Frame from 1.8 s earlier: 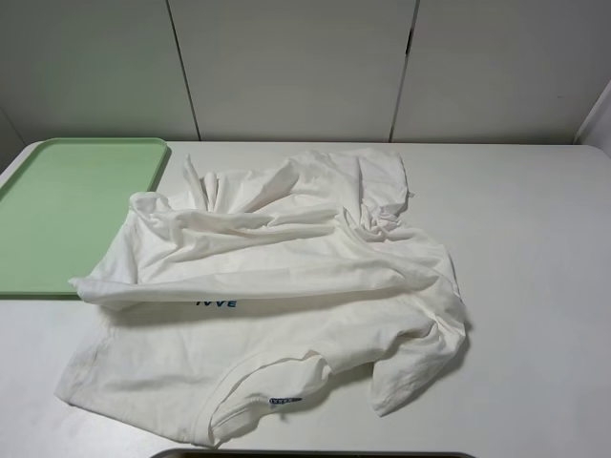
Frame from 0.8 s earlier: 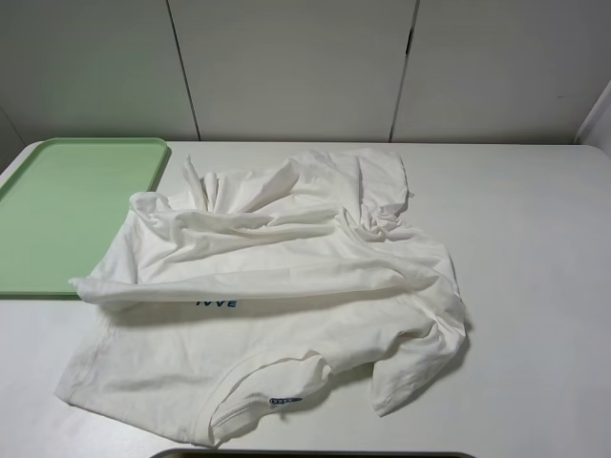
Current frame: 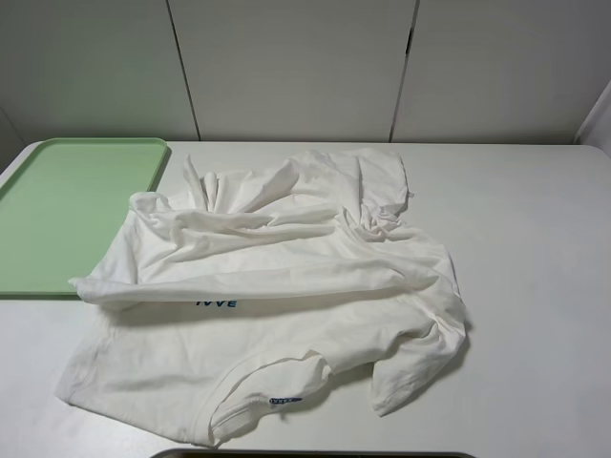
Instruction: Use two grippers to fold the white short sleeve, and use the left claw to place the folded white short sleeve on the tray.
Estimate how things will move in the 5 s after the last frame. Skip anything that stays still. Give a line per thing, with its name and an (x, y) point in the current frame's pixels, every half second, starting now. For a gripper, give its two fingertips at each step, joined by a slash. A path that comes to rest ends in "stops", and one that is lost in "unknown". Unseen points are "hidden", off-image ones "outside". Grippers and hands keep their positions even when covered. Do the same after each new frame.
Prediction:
left gripper: outside outside outside (49, 213)/(41, 199) (94, 245)/(82, 218) (120, 268)/(110, 238) (130, 301)/(124, 266) (125, 330)/(121, 289) (139, 328)/(135, 288) (148, 311)/(146, 295) (150, 303)/(149, 296)
right gripper: outside outside outside (465, 241)/(467, 221) (397, 277)/(404, 248) (394, 294)/(396, 264) (388, 308)/(387, 275) (383, 320)/(381, 280) (382, 326)/(380, 284) (379, 309)/(377, 292) (379, 298)/(378, 291)

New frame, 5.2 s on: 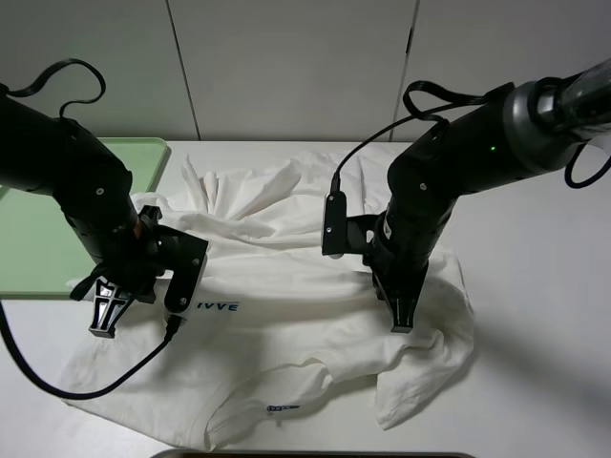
white short-sleeve shirt: (269, 291) (274, 272) (285, 225) (296, 178) (307, 137) (310, 131) (312, 146) (314, 162) (315, 198) (302, 219) (333, 184)
left gripper: (151, 302)/(149, 295) (133, 258)/(131, 251) (105, 186)/(103, 179) (77, 114)/(76, 107) outside outside outside outside outside outside (159, 84)/(158, 77)
right gripper: (381, 296)/(380, 288) (392, 252)/(391, 244) (413, 193)/(412, 185) (434, 134)/(433, 125) outside outside outside outside outside (514, 95)/(510, 84) (458, 80)/(456, 72)

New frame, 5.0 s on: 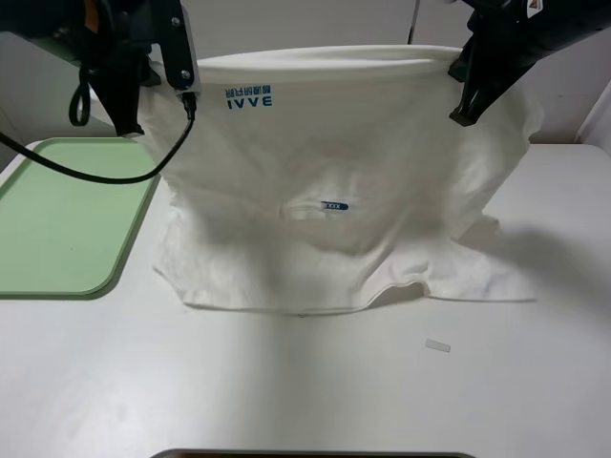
white short-sleeve shirt: (336, 181) (344, 189) (344, 180) (345, 177) (348, 189) (351, 204) (354, 218) (357, 228) (359, 234) (362, 239) (363, 241)
left gripper: (159, 84)/(158, 77) (177, 129)/(175, 123) (181, 114)/(179, 107) (184, 105)/(182, 98) (189, 127)/(187, 121) (189, 151)/(187, 144) (189, 174)/(187, 167) (182, 187)/(181, 178) (169, 194)/(170, 181) (157, 200)/(159, 184) outside
right gripper: (453, 78)/(452, 71) (452, 110)/(450, 102) (450, 87)/(449, 80) (448, 80)/(446, 74) (449, 109)/(447, 102) (458, 146)/(455, 139) (466, 184)/(464, 176) (470, 201)/(476, 194) (471, 206)/(491, 200) (471, 211)/(505, 206) (474, 206)/(506, 203)

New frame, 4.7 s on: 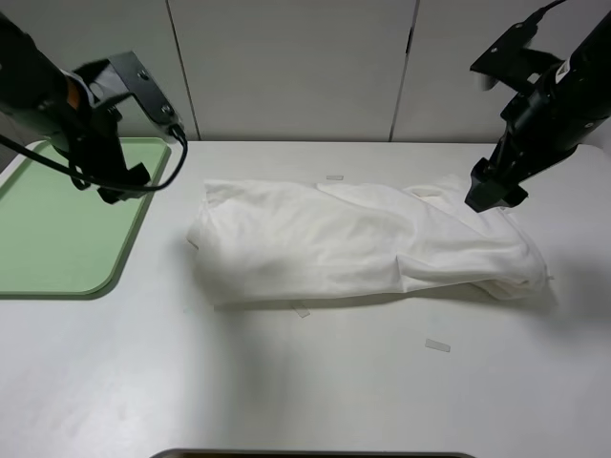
right gripper: (473, 207)/(513, 202) (475, 206)/(502, 203) (478, 204)/(490, 204) (479, 203)/(485, 204) (479, 203)/(485, 204) (477, 200)/(483, 201) (470, 190)/(476, 191) (467, 187)/(473, 188) (467, 187)/(473, 188) (461, 189)/(510, 182) (446, 203)/(519, 194)

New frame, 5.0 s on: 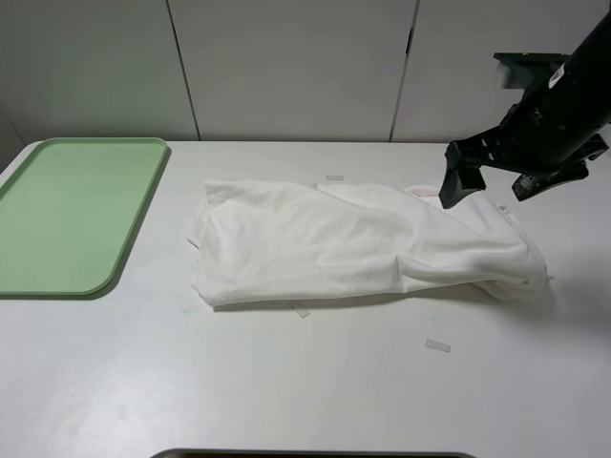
white short-sleeve shirt: (363, 241) (363, 241) (354, 240) (341, 238) (333, 236) (331, 236) (331, 236) (331, 236) (335, 236) (375, 237) (437, 234)
right gripper: (444, 205)/(517, 197) (391, 217)/(455, 220) (350, 226)/(411, 230) (314, 234)/(377, 237) (363, 195)/(425, 197) (455, 198)/(520, 192) (460, 225)/(520, 216) (460, 244)/(512, 234) (465, 248)/(499, 242) (516, 240)/(521, 239) (593, 206)/(597, 206)

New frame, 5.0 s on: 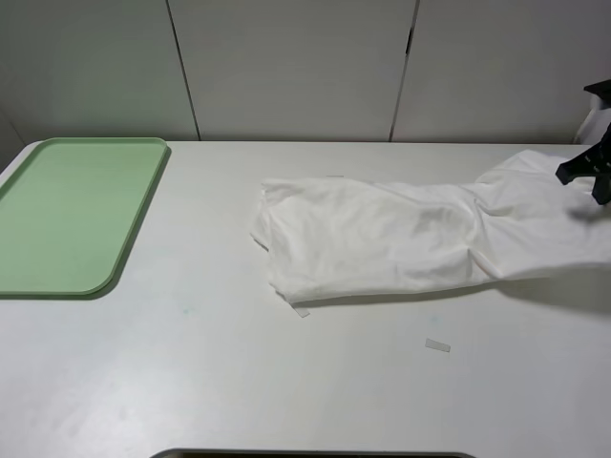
white short-sleeve shirt: (442, 234) (452, 229) (420, 237) (400, 239) stops
right gripper: (599, 202)/(603, 202) (579, 175)/(584, 175) (506, 188)/(511, 188) (459, 199)/(464, 199) (414, 198)/(460, 181) (428, 172)/(491, 148) (434, 199)/(490, 182) (426, 239)/(474, 223) (429, 214)/(484, 193) (489, 185)/(562, 160) (577, 205)/(609, 191)

